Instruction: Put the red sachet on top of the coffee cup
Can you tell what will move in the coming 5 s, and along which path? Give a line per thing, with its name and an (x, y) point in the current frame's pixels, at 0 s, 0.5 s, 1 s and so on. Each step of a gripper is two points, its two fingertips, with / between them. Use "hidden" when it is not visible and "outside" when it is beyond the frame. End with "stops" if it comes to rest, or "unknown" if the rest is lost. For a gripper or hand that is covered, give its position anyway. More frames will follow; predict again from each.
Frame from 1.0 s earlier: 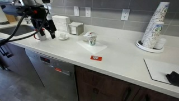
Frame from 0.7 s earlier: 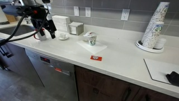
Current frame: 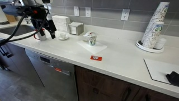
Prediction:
gripper: (54, 38)/(44, 36) (54, 38)/(44, 36) (65, 40)/(56, 37) (79, 50)/(72, 44) (89, 57)/(86, 50) (89, 56)/(86, 49) (90, 57)/(91, 51) (94, 61)/(96, 54) (96, 62)/(98, 56) (98, 59)/(99, 57) (99, 58)/(99, 58)

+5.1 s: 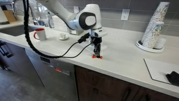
red sachet: (97, 57) (98, 45) (93, 30) (92, 29) (91, 29) (90, 28) (91, 31) (92, 32) (91, 33) stops
gripper: (99, 58)/(99, 57) (100, 46)/(100, 46) (94, 31)/(95, 31) (94, 30)/(94, 30) (91, 27)/(91, 27) (92, 29)/(92, 29) (93, 31)/(92, 31) (93, 33)/(93, 32) (95, 32)/(93, 30) (94, 29)/(92, 26) (92, 23)/(89, 20)

